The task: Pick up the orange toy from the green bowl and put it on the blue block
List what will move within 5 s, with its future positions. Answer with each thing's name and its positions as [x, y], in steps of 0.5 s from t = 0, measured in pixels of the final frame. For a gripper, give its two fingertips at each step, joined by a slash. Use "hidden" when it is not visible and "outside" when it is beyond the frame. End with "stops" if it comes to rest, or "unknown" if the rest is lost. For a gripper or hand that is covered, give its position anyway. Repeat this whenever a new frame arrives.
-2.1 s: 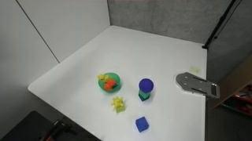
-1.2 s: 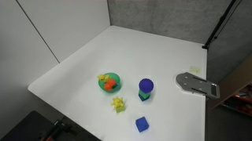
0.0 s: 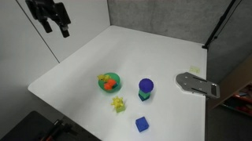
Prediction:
orange toy: [110, 84] [110, 84] [110, 84] [110, 84] [110, 84] [110, 84] [109, 84] [106, 79] [108, 71] [113, 75] [119, 85]
gripper: [65, 37]/[50, 33] [90, 52]/[76, 46] [108, 68]/[95, 62] [113, 75]/[102, 69] [116, 80]/[107, 74] [115, 85]/[107, 80] [114, 86]/[110, 82] [110, 79]/[107, 77] [111, 70]/[108, 68] [119, 71]/[116, 68] [125, 84]/[122, 80]

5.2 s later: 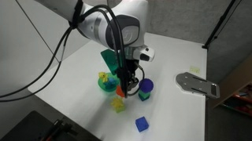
orange toy: [122, 90] [131, 104] [139, 115] [141, 118] [143, 119] [145, 118] [145, 118] [144, 117] stops
gripper: [128, 90]/[125, 86] [138, 108]/[135, 102] [146, 118]/[143, 111] [148, 120]/[145, 114] [149, 120]/[146, 114] [152, 120]/[148, 115] [151, 117]/[147, 113] [150, 116]/[147, 112] [150, 117]/[147, 112] [149, 116]/[145, 112] [146, 117]/[143, 114]

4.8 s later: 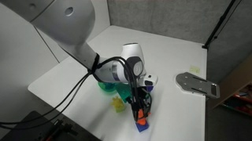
orange toy: [142, 117] [142, 120] [144, 122] stops
gripper: [146, 117]/[143, 113] [147, 119]/[144, 115] [148, 121]/[146, 118] [150, 121]/[147, 117] [150, 122]/[146, 116] [148, 126]/[141, 115] [147, 124]/[139, 113] [145, 115]/[135, 105] [137, 97]/[126, 89] [126, 82]/[115, 74] [119, 69]/[106, 63]

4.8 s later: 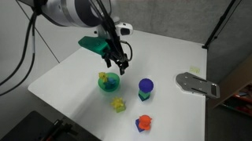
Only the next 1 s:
gripper: [122, 74]/[110, 68] [112, 62]/[98, 56] [96, 51]/[79, 44]

